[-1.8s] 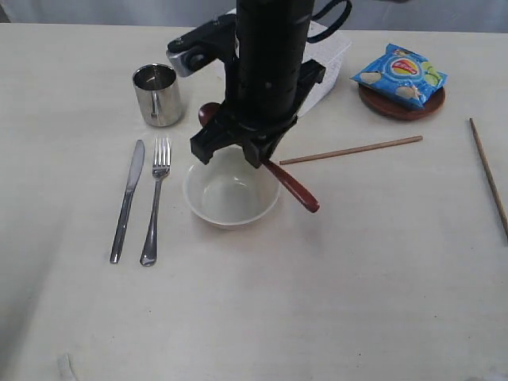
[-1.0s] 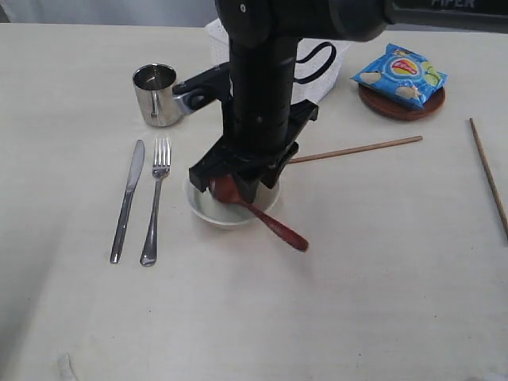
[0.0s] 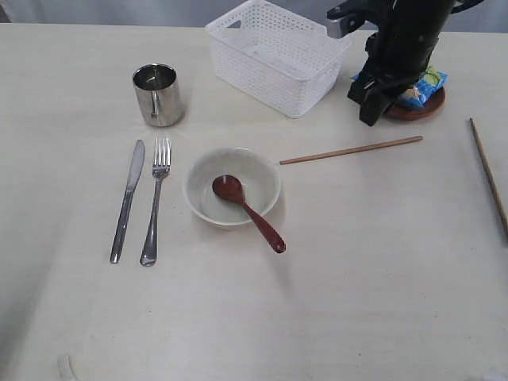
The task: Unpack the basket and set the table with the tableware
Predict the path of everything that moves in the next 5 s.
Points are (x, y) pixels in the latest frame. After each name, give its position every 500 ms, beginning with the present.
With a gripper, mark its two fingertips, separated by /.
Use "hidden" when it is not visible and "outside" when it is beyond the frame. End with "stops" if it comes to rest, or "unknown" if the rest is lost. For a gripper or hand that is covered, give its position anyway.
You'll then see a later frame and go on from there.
wooden chopstick: (351, 150) (351, 150) (348, 147) (335, 133) (321, 119) (295, 134) (265, 156) (235, 177) stops
robot's right gripper: (363, 123)/(378, 111) (344, 142)/(345, 127) (344, 163)/(344, 148) (348, 154)/(347, 151) (326, 130)/(325, 126) (229, 149)/(229, 145) (228, 173)/(228, 168) (224, 182)/(224, 178) (223, 186)/(224, 178) (241, 147)/(243, 131) (505, 130)/outside

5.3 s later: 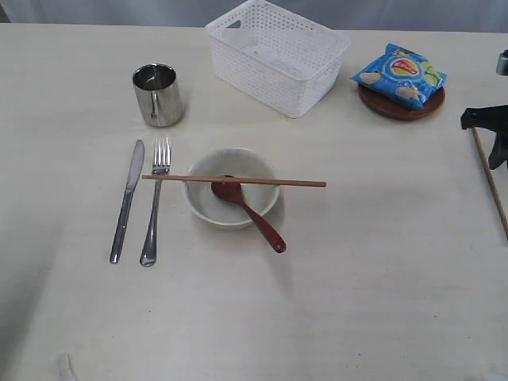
wooden chopstick: (491, 181) (491, 181) (503, 82) (347, 70) (234, 134) (229, 176) (238, 189) (234, 190) (235, 190) (236, 194) (236, 199)
robot's right gripper: (497, 165)/outside (489, 176)/(506, 177) (497, 151)/(501, 151) (346, 52)/(350, 50) (231, 153)/(232, 149) (245, 194)/(246, 189) (242, 196)/(242, 192) (238, 195)/(238, 191) (242, 194)/(242, 190) (241, 195)/(242, 191) (241, 201)/(243, 181)

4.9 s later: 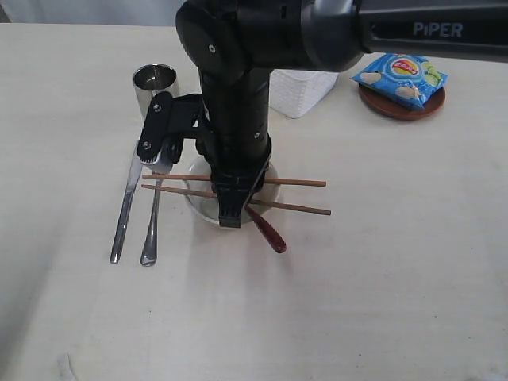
wooden chopstick: (236, 199) (236, 199) (236, 199) (236, 199) (235, 194) (235, 192) (235, 192) (235, 192) (235, 192) (236, 190) (237, 187)
robot's right gripper: (240, 203)/(243, 183) (258, 184)/(260, 177) (307, 244)/(307, 244) (298, 231)/(298, 231) (297, 212)/(297, 212) (302, 215)/(302, 215) (250, 187)/(250, 187) (236, 214)/(236, 214) (229, 212)/(229, 212) (228, 201)/(228, 201) (232, 198)/(232, 198)

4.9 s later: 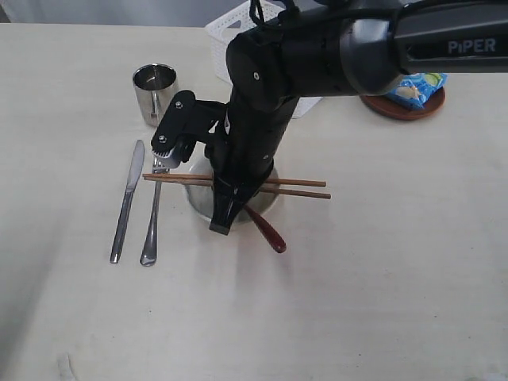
white plastic basket: (278, 59) (278, 59) (278, 59) (278, 59) (278, 59) (278, 59) (278, 59) (278, 59) hidden (505, 33) (455, 55)
blue chip bag: (400, 75) (400, 75) (400, 75) (400, 75) (400, 75) (400, 75) (400, 75) (400, 75) (400, 75) (400, 75) (350, 75)
brown round plate: (402, 94) (402, 94) (402, 94) (402, 94) (402, 94) (402, 94) (402, 94) (402, 94) (402, 94) (402, 94) (354, 94)
robot's right gripper: (232, 198)/(232, 198) (243, 191)/(243, 191) (298, 214)/(298, 214) (299, 207)/(299, 207) (302, 202)/(302, 202) (330, 46)/(330, 46) (306, 9)/(312, 5) (257, 82)/(269, 74) outside outside (451, 81)/(452, 81)

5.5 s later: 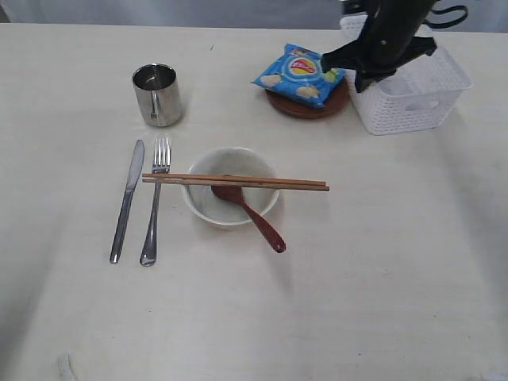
white plastic basket: (406, 76) (357, 82) (377, 87) (377, 91) (376, 93) (372, 93) (370, 92) stops
blue chip bag: (301, 75) (252, 81) stops
brown round plate: (307, 93) (260, 98) stops
robot's right gripper: (357, 92)/(358, 92) (311, 100)/(312, 100) (328, 96)/(329, 96) (324, 102)/(325, 102) (319, 105)/(320, 105) (304, 105)/(328, 105) outside (468, 22)/(469, 22) (434, 121)/(434, 121) (423, 121)/(424, 121) (448, 60)/(448, 60)

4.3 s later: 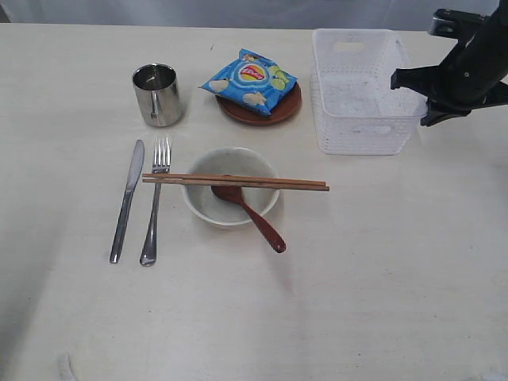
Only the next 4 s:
robot's right gripper: (426, 121)/(427, 121) (425, 118)/(426, 118) outside outside outside outside outside outside outside

